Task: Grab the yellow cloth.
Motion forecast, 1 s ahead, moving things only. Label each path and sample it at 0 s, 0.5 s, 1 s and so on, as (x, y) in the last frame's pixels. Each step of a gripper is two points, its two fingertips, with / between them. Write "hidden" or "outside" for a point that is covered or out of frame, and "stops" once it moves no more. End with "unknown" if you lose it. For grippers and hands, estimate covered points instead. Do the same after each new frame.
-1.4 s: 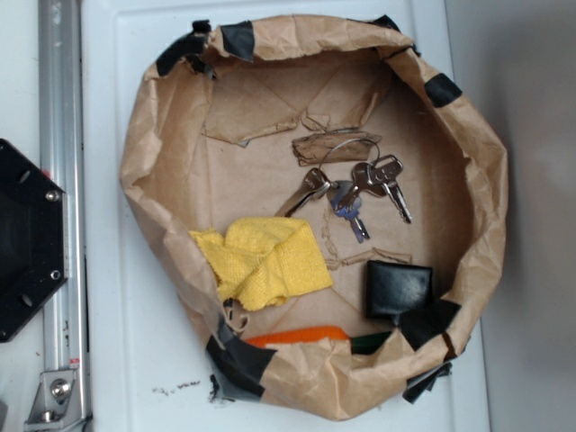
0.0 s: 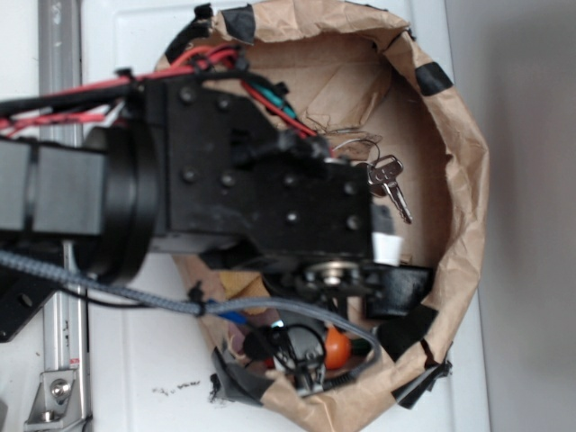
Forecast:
orange toy carrot: (315, 347) (357, 338) (365, 336)
black robot gripper: (362, 250)/(263, 245) (324, 262)/(240, 254) (292, 257)/(265, 254)

